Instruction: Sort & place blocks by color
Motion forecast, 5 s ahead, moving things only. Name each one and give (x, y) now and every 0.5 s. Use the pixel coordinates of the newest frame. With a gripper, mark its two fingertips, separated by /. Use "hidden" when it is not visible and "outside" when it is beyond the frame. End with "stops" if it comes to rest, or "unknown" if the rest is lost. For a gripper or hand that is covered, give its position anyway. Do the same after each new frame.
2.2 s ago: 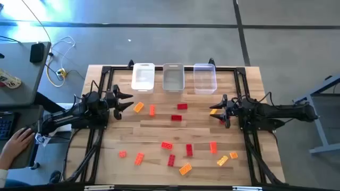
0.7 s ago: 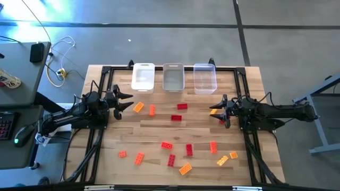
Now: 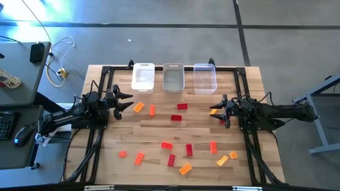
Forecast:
robot's right gripper: (210, 115)/(209, 108) (210, 115)/(209, 108) (210, 115)/(209, 108) (210, 115)/(209, 108) (210, 115)/(209, 108) (210, 115)/(209, 108) (210, 115)/(209, 108) (210, 115)/(209, 108) (210, 114)/(209, 109) (211, 108)/(210, 104) (214, 99)/(215, 93)

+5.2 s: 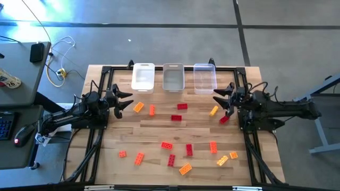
dark red block: (176, 118) (176, 118) (176, 118) (176, 118) (176, 118) (176, 118) (177, 117) (178, 113) (183, 96) (195, 75) hidden
robot's right gripper: (212, 97)/(212, 91) (195, 99)/(196, 93) (180, 109)/(181, 100) (175, 116)/(175, 108) (175, 120)/(176, 112) (176, 122)/(177, 115) (177, 120)/(178, 117) (177, 118)/(178, 115) (184, 100)/(185, 96) (198, 74)/(201, 72) (199, 76)/(202, 74)

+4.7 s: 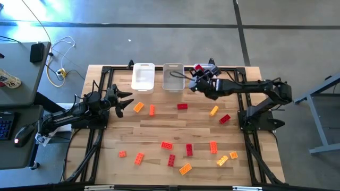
dark red block: (199, 68) hidden hidden hidden (203, 85) stops
robot's left gripper: (133, 94)/(134, 99) (133, 94)/(134, 99) (133, 94)/(134, 100) (132, 93)/(133, 99) (131, 90)/(133, 95) (135, 91)/(138, 95) (136, 95)/(140, 99) (137, 103)/(141, 107) (136, 104)/(140, 108) (135, 106)/(139, 110) (136, 107)/(138, 109)
robot's right gripper: (199, 72)/(202, 70) (200, 81)/(203, 79) (200, 85)/(203, 83) (198, 84)/(204, 80) (193, 81)/(199, 76) (188, 76)/(193, 72) (189, 77)/(195, 72) (189, 77)/(195, 72) (189, 77)/(195, 72) stops

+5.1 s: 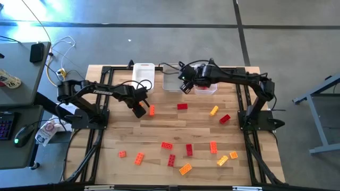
yellow-orange block: (139, 106) (141, 98) (143, 89) (143, 79) (142, 75) (145, 81) stops
robot's left gripper: (136, 107)/(138, 109) (138, 103)/(140, 106) (142, 90)/(144, 93) (141, 77)/(144, 79) (141, 77)/(144, 80) (141, 77)/(145, 80) (145, 84)/(148, 87) (140, 93)/(144, 97) stops
robot's right gripper: (188, 81)/(193, 76) (189, 92)/(193, 86) (185, 103)/(188, 96) (180, 107)/(183, 100) (176, 112)/(178, 105) (171, 123)/(173, 115) (169, 130)/(170, 122) (164, 137)/(165, 129) (166, 147)/(167, 139) (166, 151)/(167, 143) (167, 150)/(168, 143)

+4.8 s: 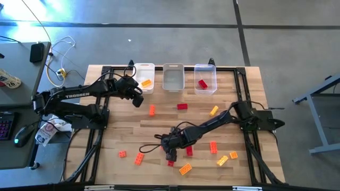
bright red block: hidden hidden hidden hidden hidden (175, 77) (174, 81) (173, 85) stops
robot's left gripper: (138, 93)/(142, 97) (138, 93)/(142, 97) (138, 93)/(142, 97) (138, 94)/(142, 98) (139, 97)/(143, 101) (141, 102)/(144, 106) (142, 110)/(144, 115) (141, 118)/(143, 124) (137, 123)/(138, 129) (132, 129)/(133, 135) (132, 129)/(134, 135)
robot's right gripper: (166, 150)/(168, 142) (167, 148)/(168, 145) (166, 139)/(167, 136) (167, 112)/(168, 109) (172, 84)/(174, 81) (175, 78)/(177, 76) (174, 83)/(177, 80) (173, 84)/(178, 79) (175, 85)/(179, 79) (180, 96)/(184, 90) (186, 115)/(188, 108)

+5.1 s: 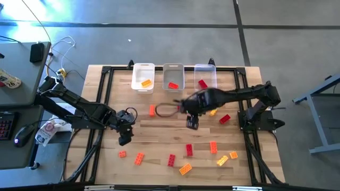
narrow yellow block: (214, 111) hidden hidden hidden hidden hidden hidden hidden hidden hidden (172, 116)
robot's left gripper: (132, 129)/(134, 135) (133, 129)/(134, 135) (136, 130)/(137, 136) (137, 128)/(138, 134) (137, 127)/(138, 133) (137, 127)/(138, 133) (137, 127)/(138, 133) (137, 127)/(138, 133) (138, 127)/(138, 133) (139, 121)/(139, 128) (147, 115)/(148, 123)
robot's right gripper: (189, 119)/(191, 112) (202, 130)/(204, 121) (208, 124)/(210, 116) (216, 118)/(216, 110) (219, 115)/(217, 108) (217, 114)/(214, 108) (218, 113)/(215, 107) (216, 113)/(216, 111) (206, 115)/(205, 113) (189, 119)/(189, 116) (174, 120)/(174, 118)

